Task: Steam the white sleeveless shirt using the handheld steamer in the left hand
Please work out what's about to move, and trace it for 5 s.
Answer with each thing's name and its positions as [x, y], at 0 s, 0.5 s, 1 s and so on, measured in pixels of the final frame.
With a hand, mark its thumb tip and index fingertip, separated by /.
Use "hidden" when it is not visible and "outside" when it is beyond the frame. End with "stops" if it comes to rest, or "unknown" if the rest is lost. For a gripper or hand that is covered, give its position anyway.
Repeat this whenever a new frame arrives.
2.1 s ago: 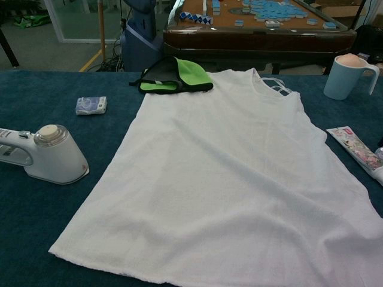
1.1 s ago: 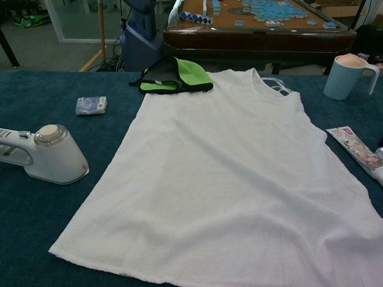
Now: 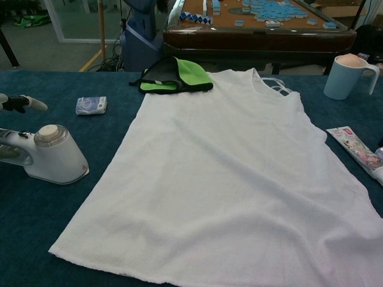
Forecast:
white handheld steamer: [43, 154] [47, 152] [58, 150] [62, 149] [63, 149] [67, 133] [78, 115] [119, 130] [155, 146] [159, 148] [143, 149]
left robot hand: [20, 153]/[47, 108] [32, 154]/[55, 121] [47, 156]/[59, 129] [50, 154]/[62, 130] [52, 154]/[61, 131] [56, 138]/[62, 116] [66, 120]/[73, 97] [107, 131]/[115, 107] [145, 144]/[152, 121] [150, 145]/[157, 123] [134, 146]/[142, 124]
right robot hand: outside outside outside outside outside outside outside [376, 180]/[342, 138] [347, 215]/[297, 172] [337, 254]/[281, 192] [334, 270]/[276, 205]

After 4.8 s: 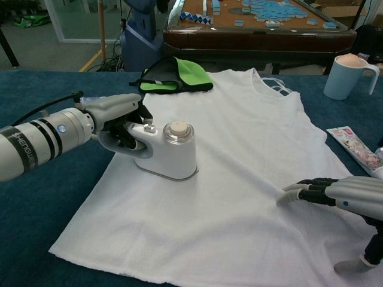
white handheld steamer: [153, 149] [128, 149] [143, 144] [160, 130] [148, 116] [130, 118] [137, 141] [158, 144] [158, 154] [143, 139] [135, 117]
left robot hand: [144, 146]/[151, 124] [119, 145]/[128, 124] [135, 140]/[143, 118] [153, 127]/[160, 105] [139, 113]/[145, 93] [123, 115]/[130, 97] [128, 135]/[137, 115] [148, 140]/[159, 117] [148, 149]/[158, 127] [134, 135]/[143, 113] [127, 118]/[133, 98]
right robot hand: [335, 268]/[276, 203] [333, 272]/[276, 207] [333, 273]/[276, 207] [336, 274]/[278, 203] [336, 273]/[278, 202] [336, 275]/[276, 203] [339, 278]/[278, 205] [343, 280]/[282, 206] [345, 280]/[284, 206] [343, 279]/[282, 205] [342, 282]/[281, 207]

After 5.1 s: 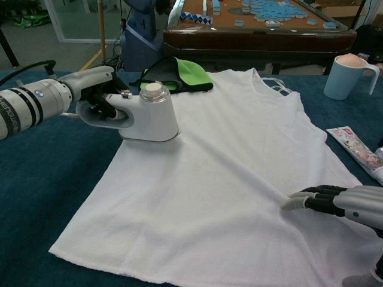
white handheld steamer: [133, 113] [150, 146] [148, 133] [147, 127] [152, 145] [151, 167] [136, 184] [119, 202] [84, 163] [48, 118] [40, 137]
left robot hand: [126, 115]/[131, 96] [141, 143]/[147, 121] [139, 130]/[144, 109] [138, 126]/[142, 106] [142, 142]/[149, 119] [139, 164]/[147, 142] [121, 180]/[133, 155] [103, 196]/[116, 170] [67, 159]/[80, 129] [27, 120]/[34, 94] [25, 136]/[31, 111]
right robot hand: [342, 282]/[281, 207] [347, 284]/[284, 208] [347, 283]/[284, 208] [347, 283]/[285, 208] [348, 286]/[284, 210] [351, 286]/[286, 213] [351, 286]/[285, 215] [354, 286]/[288, 214] [353, 232]/[290, 149] [375, 154]/[320, 68] [382, 152]/[335, 66]

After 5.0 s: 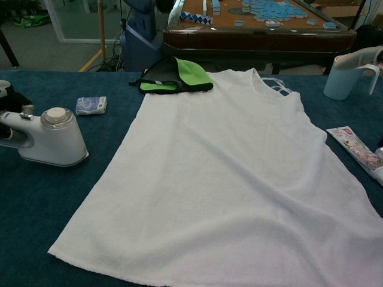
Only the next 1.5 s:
white handheld steamer: [40, 137] [45, 146] [47, 150] [52, 152]
left robot hand: [25, 136]/[31, 111] [30, 148]/[53, 118] [28, 153]/[50, 103] [25, 153]/[40, 112]
right robot hand: [382, 152]/[335, 66] [382, 155]/[338, 69] [382, 153]/[341, 65] [382, 152]/[345, 63]

